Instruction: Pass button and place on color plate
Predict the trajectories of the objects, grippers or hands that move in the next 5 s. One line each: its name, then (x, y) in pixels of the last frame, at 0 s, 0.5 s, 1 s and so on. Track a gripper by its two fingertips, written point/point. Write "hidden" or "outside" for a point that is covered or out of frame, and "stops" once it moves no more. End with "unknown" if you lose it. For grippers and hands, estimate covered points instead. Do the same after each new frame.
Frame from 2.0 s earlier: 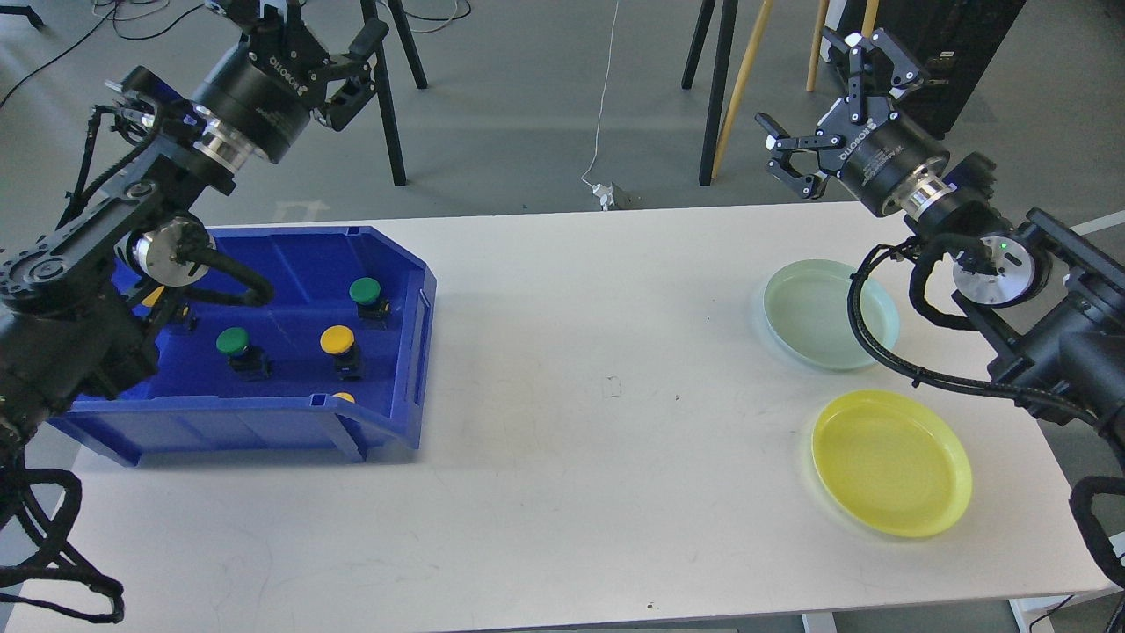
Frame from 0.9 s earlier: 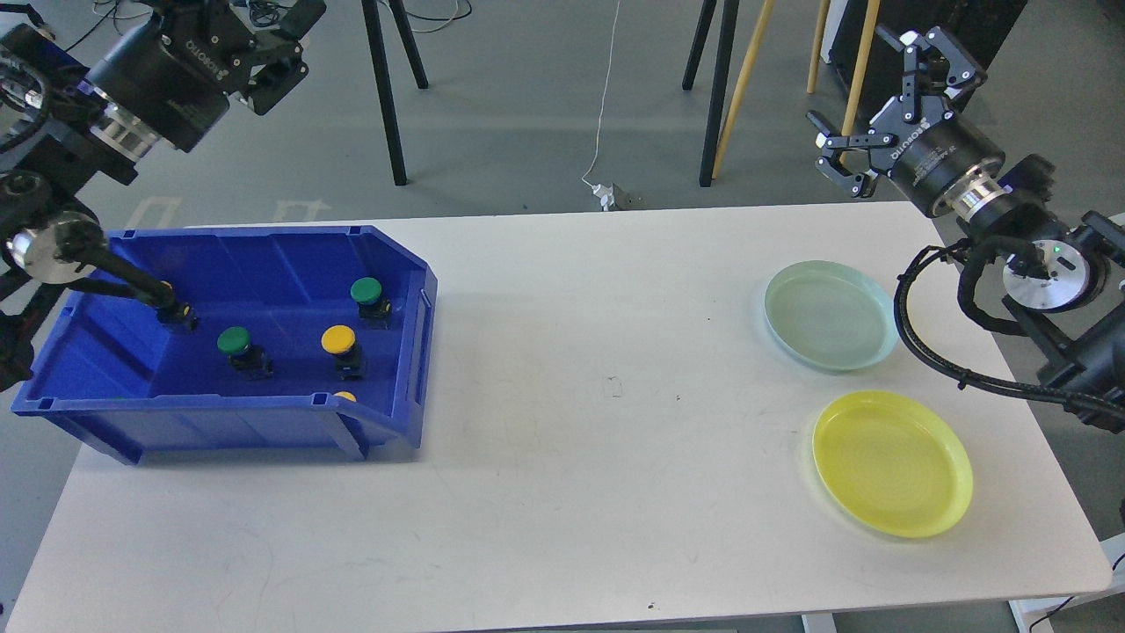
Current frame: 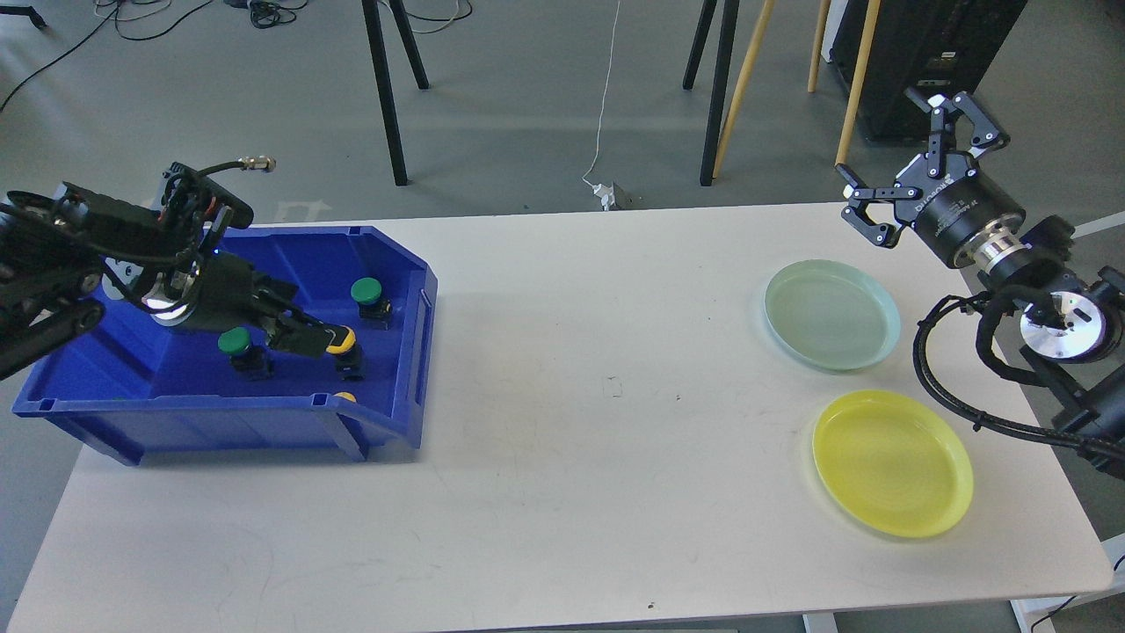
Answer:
yellow push button: (343, 352) (343, 352) (345, 352) (345, 352) (346, 350) (348, 347) (384, 254) (578, 216) (683, 195) (679, 194) (677, 187)
robot's left gripper: (337, 336)/(288, 297) (365, 350)/(315, 318) (358, 366)/(316, 342) (357, 365)/(318, 343) (352, 358)/(325, 343) (347, 341)/(344, 339) (331, 133)/(327, 134) (645, 156)/(644, 160) (667, 185)/(665, 189) (662, 184)/(660, 188) (659, 180)/(657, 185)
robot's right gripper: (907, 90)/(842, 159) (913, 93)/(848, 162) (918, 97)/(851, 165) (918, 108)/(851, 175) (917, 111)/(850, 177) (931, 118)/(861, 183) (949, 119)/(877, 185) (898, 126)/(842, 218) (759, 153)/(722, 240) (706, 158)/(679, 221) (690, 174)/(689, 174)

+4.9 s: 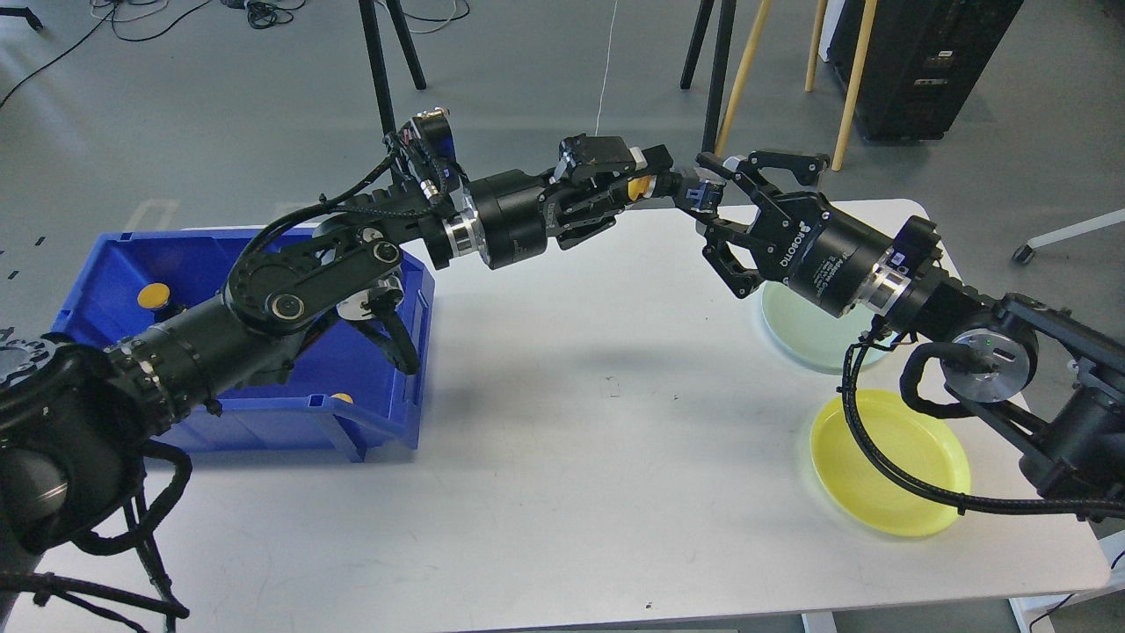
yellow push button: (675, 188) (689, 179) (885, 310) (924, 437) (923, 457) (929, 461) stops
green push button: hidden hidden (243, 353) (243, 353) (243, 353) (243, 353) (245, 353) (257, 301) (411, 156) (566, 158) (578, 159)
robot's left gripper: (658, 181)/(657, 185) (657, 144)/(639, 199) (477, 87)/(469, 144) (294, 283)/(239, 269) (249, 356)/(188, 345) (264, 352)/(205, 343) (247, 352)/(216, 348) (235, 337)/(233, 336) (406, 154)/(405, 155) (543, 164)/(542, 166) (560, 168)/(559, 171)
robot's right gripper: (689, 175)/(688, 175) (701, 172)/(701, 172) (891, 309)/(891, 309) (942, 440)/(918, 448) (970, 435)/(894, 460) (1003, 343)/(914, 369) (951, 149)/(858, 204) (949, 156)/(856, 210) (847, 167)/(795, 243) (684, 142)/(660, 220) (632, 134)/(615, 212)

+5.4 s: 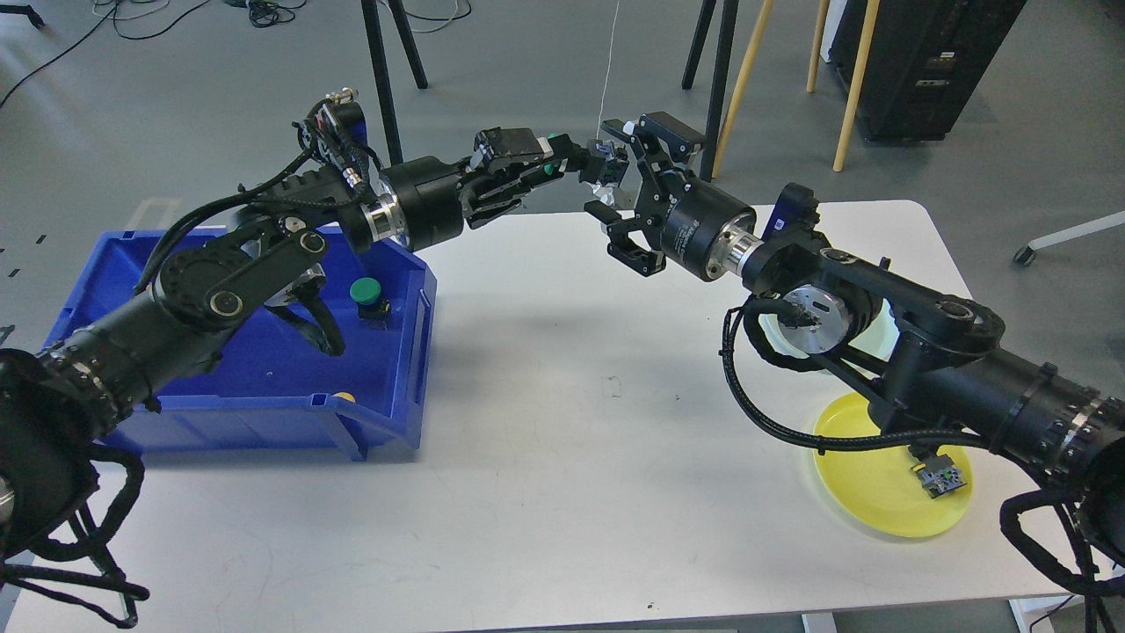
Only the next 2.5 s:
green push button: (585, 160) (606, 155) (634, 148) (738, 207) (866, 310) (854, 324)
robot's left gripper: (561, 166)/(560, 168) (558, 165)/(557, 168) (546, 130)/(531, 179) (542, 125)/(529, 177) (543, 130)/(530, 182) (454, 113)/(450, 172)
robot's right gripper: (600, 130)/(586, 192) (590, 144)/(589, 147) (586, 145)/(586, 145) (816, 216)/(815, 216) (905, 300)/(844, 337) (798, 127)/(750, 197)

